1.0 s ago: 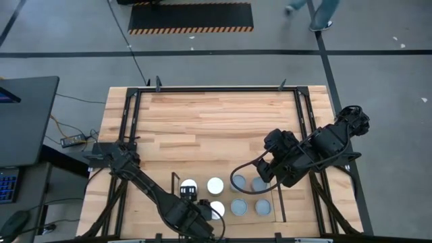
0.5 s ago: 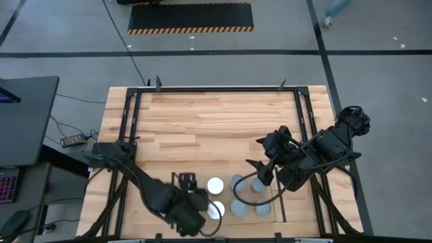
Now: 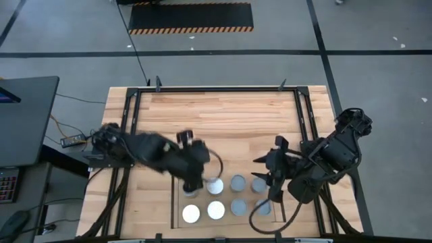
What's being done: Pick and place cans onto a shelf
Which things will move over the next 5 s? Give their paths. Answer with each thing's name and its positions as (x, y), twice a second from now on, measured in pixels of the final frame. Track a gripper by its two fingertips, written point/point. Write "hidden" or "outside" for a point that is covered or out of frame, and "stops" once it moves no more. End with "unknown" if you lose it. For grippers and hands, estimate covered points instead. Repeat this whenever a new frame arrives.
robot's left gripper: (204, 159)/(205, 164) (226, 121)/(226, 121) (223, 101)/(223, 101) (217, 93)/(217, 93) (215, 87)/(215, 87) (223, 93)/(223, 93) (216, 107)/(216, 107) (189, 107)/(189, 107) (182, 114)/(182, 114) (173, 115)/(173, 115) (176, 123)/(176, 124)
robot's right gripper: (251, 173)/(254, 160) (250, 158)/(250, 157) (245, 135)/(245, 135) (262, 121)/(262, 120) (258, 121)/(258, 121) (258, 124)/(258, 123) (267, 132)/(267, 132) (266, 138)/(265, 137) (279, 128)/(279, 128) (280, 132)/(280, 131) (274, 136)/(274, 136)

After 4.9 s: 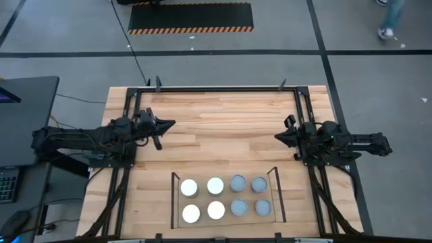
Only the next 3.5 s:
robot's left gripper: (175, 121)/(175, 121) (168, 125)/(168, 125) (166, 131)/(166, 131) (168, 135)/(168, 135) stops

